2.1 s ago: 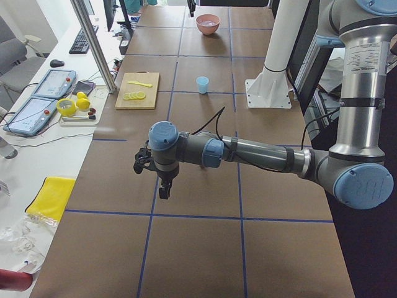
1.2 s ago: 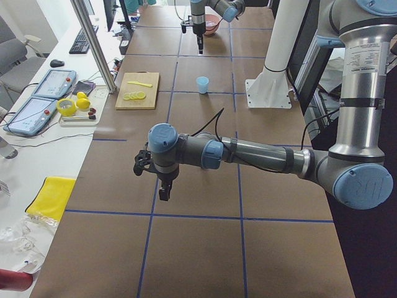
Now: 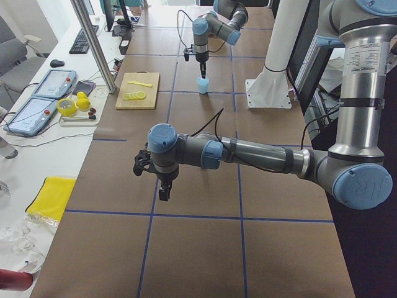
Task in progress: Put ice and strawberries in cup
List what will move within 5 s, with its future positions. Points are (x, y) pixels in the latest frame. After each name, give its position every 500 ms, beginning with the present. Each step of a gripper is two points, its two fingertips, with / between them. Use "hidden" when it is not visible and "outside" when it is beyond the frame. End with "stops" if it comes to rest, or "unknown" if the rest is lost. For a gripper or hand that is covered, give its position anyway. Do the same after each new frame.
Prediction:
left gripper: (164, 201)/(165, 196) (164, 197)/(166, 192) (165, 193)/(166, 188) (172, 186)/(173, 182) (185, 178)/(186, 174) (197, 170)/(198, 166) (204, 166)/(204, 163) (203, 168)/(204, 164) stops
right gripper: (203, 78)/(203, 76) (202, 74)/(202, 72) (200, 70)/(200, 67) (198, 60)/(198, 58) (195, 46)/(195, 44) (191, 32)/(191, 30) (190, 25)/(190, 23) stops

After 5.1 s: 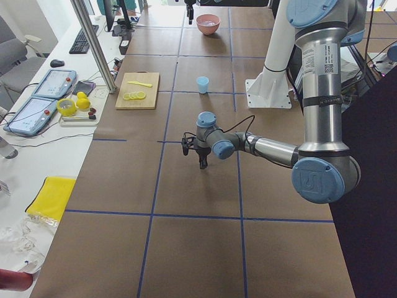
small red strawberry: (203, 165) (206, 158) (204, 143) (203, 124) (203, 105) (203, 86) (203, 76) hidden hidden hidden hidden
left gripper: (203, 168)/(203, 166) (206, 161)/(206, 159) (204, 146)/(205, 144) (203, 127)/(203, 124) (203, 107)/(203, 105) (203, 88)/(203, 86) (203, 79)/(204, 77) (203, 81)/(204, 79) (200, 86)/(201, 84) (196, 91)/(198, 88) (184, 108)/(185, 105)

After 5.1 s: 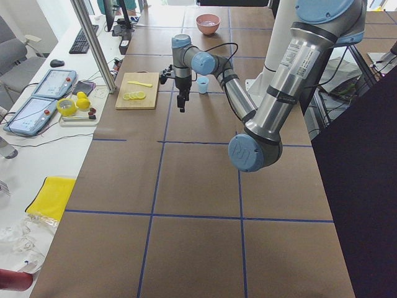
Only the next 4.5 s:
left gripper: (181, 112)/(182, 108) (174, 134)/(172, 129) (174, 170)/(175, 166) (173, 202)/(178, 199) (170, 216)/(173, 212) (167, 225)/(170, 221) (166, 232)/(168, 227) (167, 234)/(169, 229) stops

